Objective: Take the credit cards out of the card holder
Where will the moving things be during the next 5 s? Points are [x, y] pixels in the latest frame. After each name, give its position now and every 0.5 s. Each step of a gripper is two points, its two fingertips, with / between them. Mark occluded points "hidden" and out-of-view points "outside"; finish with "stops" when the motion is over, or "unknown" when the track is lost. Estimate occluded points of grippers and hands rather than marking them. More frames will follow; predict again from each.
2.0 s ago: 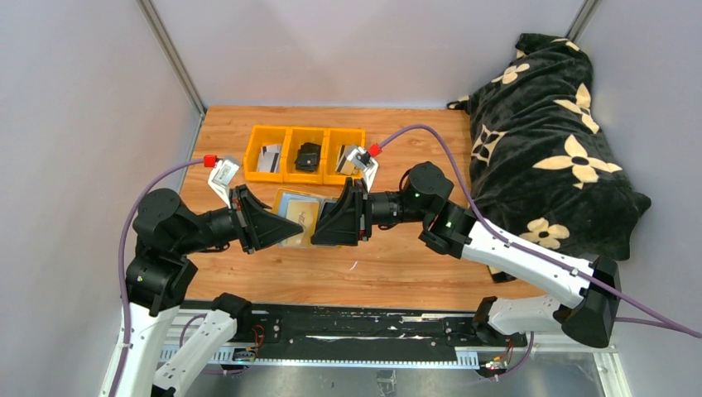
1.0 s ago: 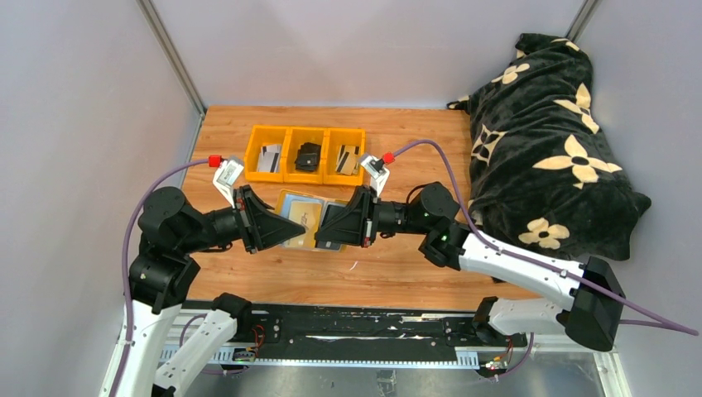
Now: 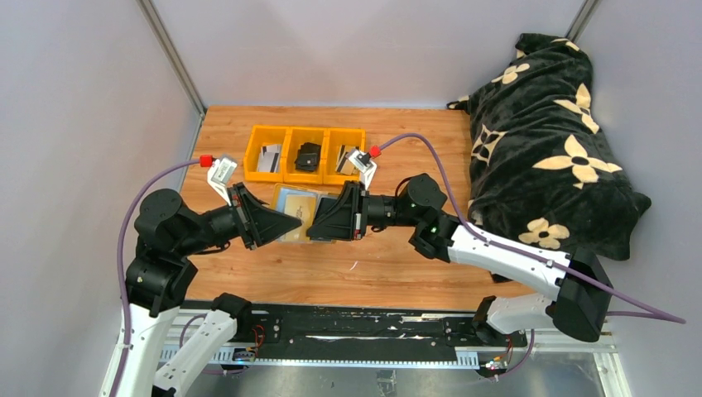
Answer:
gold credit card: [298, 217] [306, 215] [310, 218] [314, 221] [314, 217] [313, 214] [331, 216] [339, 182] [345, 150] [347, 157] [352, 162]
black credit card: [325, 219] [328, 230] [331, 231] [334, 231] [333, 226] [328, 222] [321, 213] [316, 212] stops
robot's left gripper: [301, 219]/[302, 221] [304, 221]/[305, 225] [305, 221]/[306, 222] [305, 221]/[306, 222] [303, 216]/[304, 217] [302, 215]/[302, 216] [297, 212]/[298, 213] [285, 195]/[286, 197] [288, 208]/[289, 209] stops
robot's right gripper: [306, 232]/[305, 230] [309, 232]/[309, 232] [315, 234]/[315, 234] [318, 237]/[318, 237] [319, 239]/[317, 235] [311, 230]/[310, 228] [329, 230]/[329, 230] [363, 163]/[363, 163] [347, 155]/[347, 155] [341, 157]/[341, 157] [343, 158]/[353, 158]

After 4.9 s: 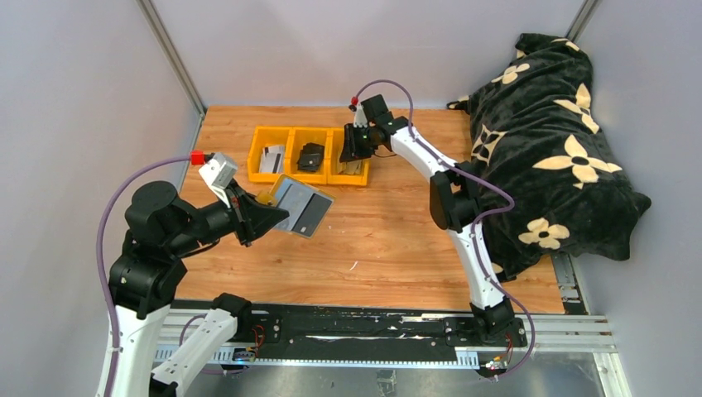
yellow card holder with grey sleeves: [299, 205] [297, 207] [298, 210] [299, 213] [299, 213] [301, 218] [309, 234] [316, 247] [317, 252] [314, 253] [306, 251]
gold credit card: [350, 162] [358, 161] [361, 161] [361, 161] [370, 168] [377, 173] hidden hidden hidden hidden hidden
black credit card: [313, 214] [310, 216] [311, 219] [313, 222] [312, 222] [313, 226] [320, 244] [325, 258] [326, 264] [322, 266] [312, 268]
yellow three-compartment bin: [308, 156] [319, 156] [320, 156] [320, 156] [330, 163] [337, 171] [340, 176] stops
robot's left gripper: [287, 209]/[289, 211] [285, 211]/[286, 213] [284, 214]/[286, 216] [284, 217]/[285, 219] [283, 217]/[284, 219] [283, 219]/[285, 221] [294, 240]/[295, 243] [301, 247]/[301, 249] [301, 251]/[301, 253] [297, 244]/[300, 267] [294, 247]/[294, 248]
robot's right gripper: [341, 160]/[348, 159] [361, 166]/[371, 165] [381, 191]/[397, 190] [373, 146]/[397, 144] [381, 157]/[388, 157] [398, 182]/[404, 181] [374, 167]/[396, 161] [324, 236]/[317, 207] [303, 254]/[300, 243] [305, 232]/[305, 231] [302, 239]/[301, 234]

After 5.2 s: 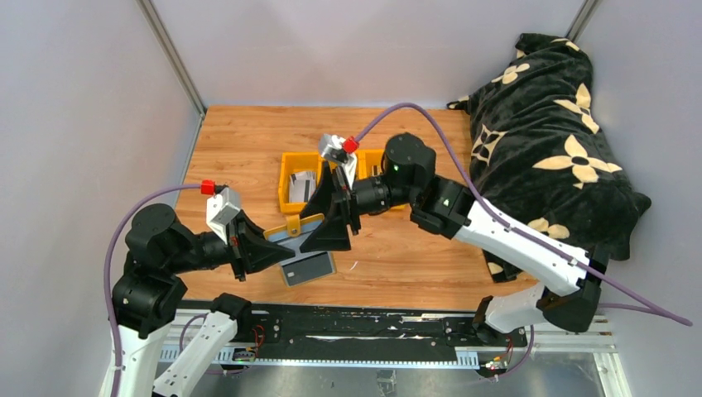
yellow card holder with grey sleeves: [303, 250] [306, 245] [309, 239] [307, 232] [300, 222] [294, 217] [288, 214] [282, 214] [277, 216] stops
black credit card: [307, 269] [307, 263] [306, 258] [300, 248] [290, 234] hidden hidden hidden hidden hidden hidden
robot's left gripper: [295, 250]/[295, 251] [296, 257]/[296, 257] [289, 227]/[299, 260] [286, 220]/[296, 250] [288, 221]/[288, 221] [282, 218]/[282, 218] [252, 200]/[252, 200] [254, 205]/[254, 205] stops
robot's right gripper: [300, 249]/[296, 223] [303, 264]/[299, 248] [305, 243]/[305, 242] [309, 217]/[310, 216] [312, 219]/[313, 212] [292, 235]/[301, 205] [298, 228]/[309, 196] [274, 223]/[288, 194] [257, 231]/[273, 201] [258, 228]/[275, 197] [264, 218]/[274, 203]

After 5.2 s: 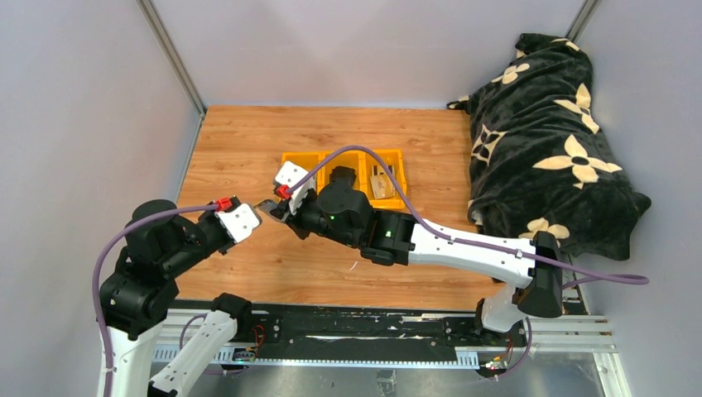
yellow card holder with grey sleeves: [276, 213] [281, 230] [288, 238] [295, 240] [301, 237] [304, 220] [306, 201] stops
black credit card: hidden hidden hidden hidden [291, 235] [293, 219] [297, 200] [300, 197] [301, 200] [301, 200] [306, 203]
robot's left gripper: [253, 208]/[254, 210] [251, 208]/[263, 228] [269, 231]/[274, 242] [281, 238]/[284, 246] [285, 238]/[285, 239] [295, 217]/[295, 217] [296, 195]/[296, 195] [299, 196]/[299, 196] [299, 200]/[299, 200] [301, 205]/[301, 207] [300, 206]/[300, 206]
robot's right gripper: [273, 207]/[274, 207] [282, 230]/[282, 229] [302, 235]/[303, 234] [308, 240]/[308, 239] [312, 239]/[312, 235] [335, 205]/[343, 180] [312, 208]/[317, 199] [309, 208]/[310, 203] [307, 203]/[306, 202] [307, 202]/[307, 202] [313, 206]/[313, 206]

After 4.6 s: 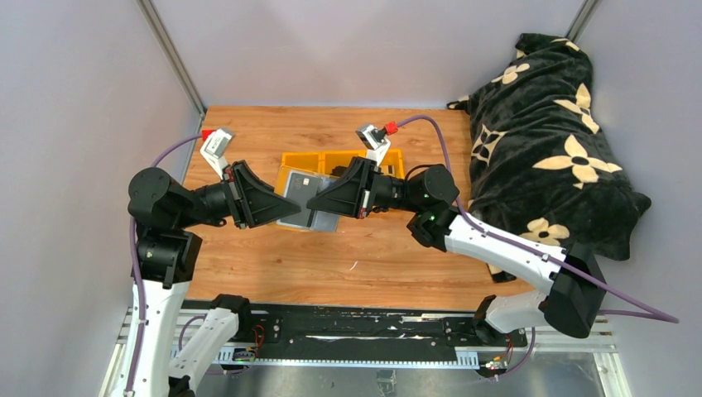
yellow card holder with grey sleeves: [308, 201] [310, 201] [309, 199] [301, 197] [291, 197] [282, 198] [284, 202] [285, 205] [288, 209] [294, 218] [301, 230]
black credit card: [301, 201] [307, 204] [306, 202] [314, 195] [330, 186] [344, 177] [342, 179] stops
robot's left gripper: [300, 205]/[300, 207] [300, 206]/[300, 206] [298, 202]/[298, 202] [290, 197]/[290, 197] [268, 190]/[268, 190] [270, 203]/[270, 203] [272, 207]/[272, 207] [272, 209]/[272, 209] [273, 211]/[273, 211] [279, 222]/[279, 222] [283, 234]/[283, 234]
robot's right gripper: [308, 202]/[308, 202] [313, 207]/[313, 207] [311, 206]/[310, 205] [329, 200]/[329, 200] [353, 173]/[353, 173] [346, 176]/[346, 176] [347, 177]/[347, 177] [344, 177]/[345, 177] [337, 169]/[349, 169] [334, 162]/[348, 154] [344, 257]/[337, 231]

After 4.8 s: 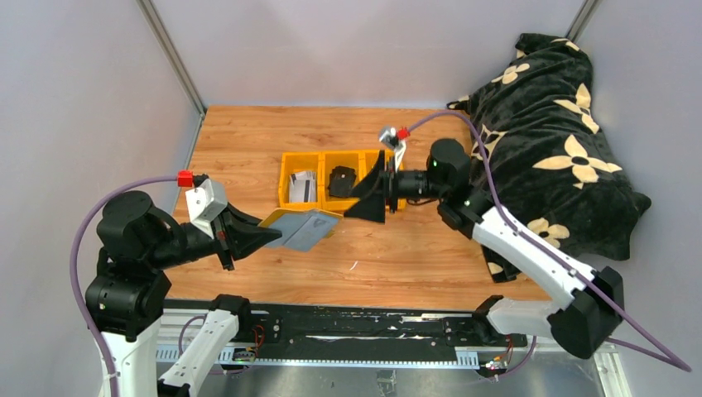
robot's left gripper: [282, 231]/[282, 231] [284, 236]/[284, 236] [290, 225]/[290, 225] [288, 221]/[288, 221] [288, 220]/[288, 220] [288, 216]/[288, 216] [286, 219]/[286, 219] [285, 223]/[285, 223] [285, 224]/[285, 224] [283, 221]/[283, 221] [280, 219]/[280, 219]
robot's right gripper: [343, 214]/[346, 196] [332, 254]/[327, 236] [330, 242]/[330, 240] [335, 248]/[332, 234] [333, 244]/[332, 240] [327, 236]/[327, 233] [330, 240]/[329, 229] [330, 238]/[329, 229] [323, 236]/[321, 225] [316, 237]/[315, 232] [311, 239]/[311, 236]

